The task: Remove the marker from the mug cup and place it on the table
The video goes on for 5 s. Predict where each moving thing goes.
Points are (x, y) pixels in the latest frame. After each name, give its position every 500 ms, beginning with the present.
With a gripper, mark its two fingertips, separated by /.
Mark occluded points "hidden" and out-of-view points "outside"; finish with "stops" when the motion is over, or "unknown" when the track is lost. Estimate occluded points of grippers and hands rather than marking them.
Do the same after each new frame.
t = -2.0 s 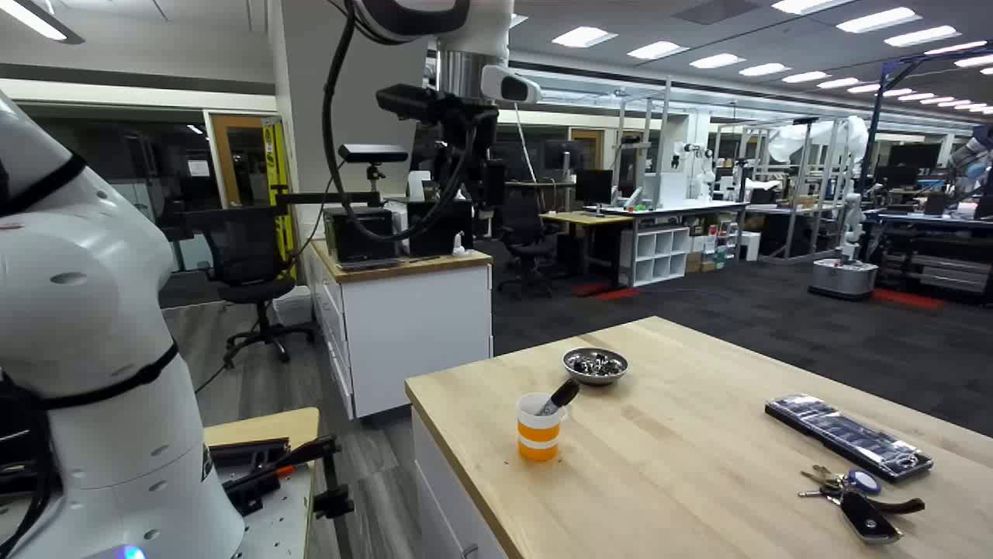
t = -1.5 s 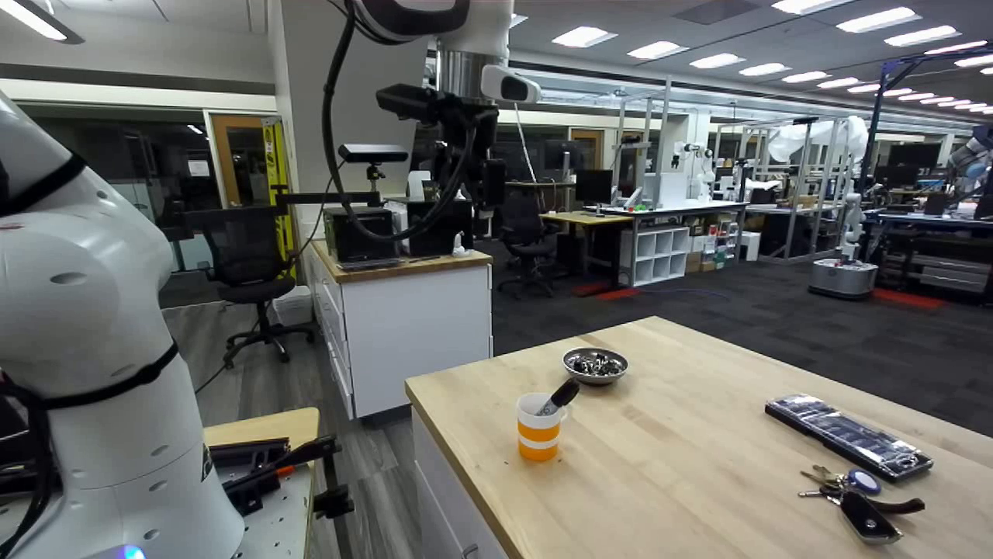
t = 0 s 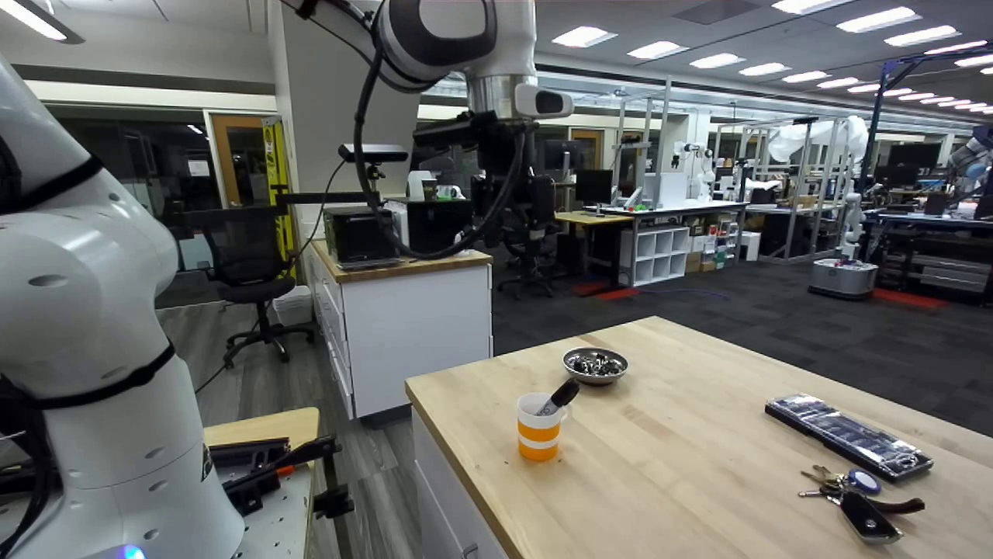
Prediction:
gripper: (534, 257)/(496, 248) (577, 296)/(534, 289) (588, 306)/(546, 297) (587, 311)/(545, 302) (594, 345)/(551, 332) (600, 375)/(557, 360) (591, 393)/(551, 373) (587, 400)/(547, 376) (587, 409)/(547, 384) (590, 410)/(550, 384) (585, 402)/(563, 388)

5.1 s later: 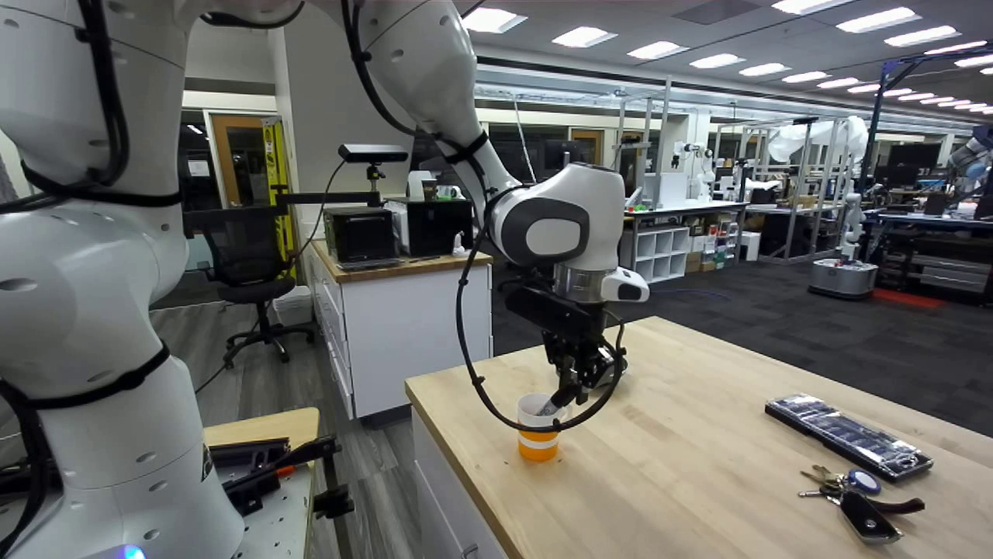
gray marker with black cap: (548, 411) (544, 412) (540, 413) (540, 411) (540, 411) (541, 411) (543, 408) (547, 391) (576, 378) (593, 406) (604, 450)
gripper: (582, 402)/(565, 391) (572, 401)/(566, 397) (581, 405)/(556, 389) (580, 408)/(541, 380) (573, 409)/(539, 384) (563, 406)/(547, 395) (558, 403)/(547, 395) (561, 383)/(550, 376) (594, 353)/(581, 348) (616, 378)/(601, 373) (621, 428)/(605, 422)

